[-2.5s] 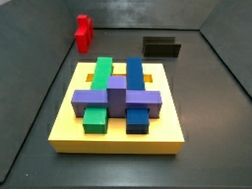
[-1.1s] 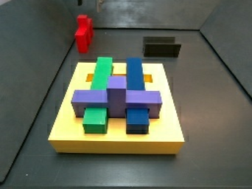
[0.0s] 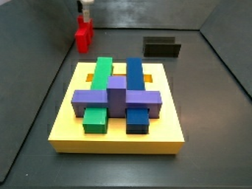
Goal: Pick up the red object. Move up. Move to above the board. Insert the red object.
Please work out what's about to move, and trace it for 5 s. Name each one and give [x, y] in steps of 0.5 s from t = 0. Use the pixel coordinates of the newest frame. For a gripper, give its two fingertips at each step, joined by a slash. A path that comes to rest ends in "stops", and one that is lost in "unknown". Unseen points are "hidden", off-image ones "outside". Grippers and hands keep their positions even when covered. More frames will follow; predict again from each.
red three-pronged block: [84, 33] [84, 33] [84, 33] [84, 33] [84, 33] [84, 32] [85, 30] [83, 22] [80, 1] hidden hidden
robot gripper: [80, 12]/[87, 22] [85, 15]/[83, 25] [85, 18]/[80, 28] [84, 19]/[80, 28] [83, 21]/[81, 25] [83, 20]/[81, 24] [84, 18]/[82, 22] [82, 9]/[80, 13] outside outside outside

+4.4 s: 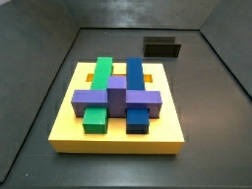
red three-pronged block: hidden hidden hidden [122, 0] [122, 0] [122, 3] [122, 12] [122, 25] [122, 38] [122, 44] [122, 46]

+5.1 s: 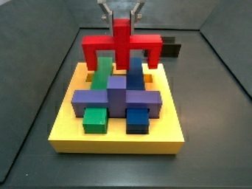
red three-pronged block: [122, 46] [120, 47] [119, 50] [117, 55] [118, 58] [119, 59] [121, 60] [119, 60] [118, 60] [118, 60] [120, 59]
robot gripper: [112, 36]/[132, 35] [110, 37]/[130, 36] [108, 41]/[128, 40] [108, 46]/[127, 46] [108, 49]/[128, 49] [110, 50]/[129, 50] [111, 51]/[131, 51] [110, 52]/[130, 51] [109, 52]/[128, 52] [109, 52]/[128, 51] [111, 50]/[130, 50]

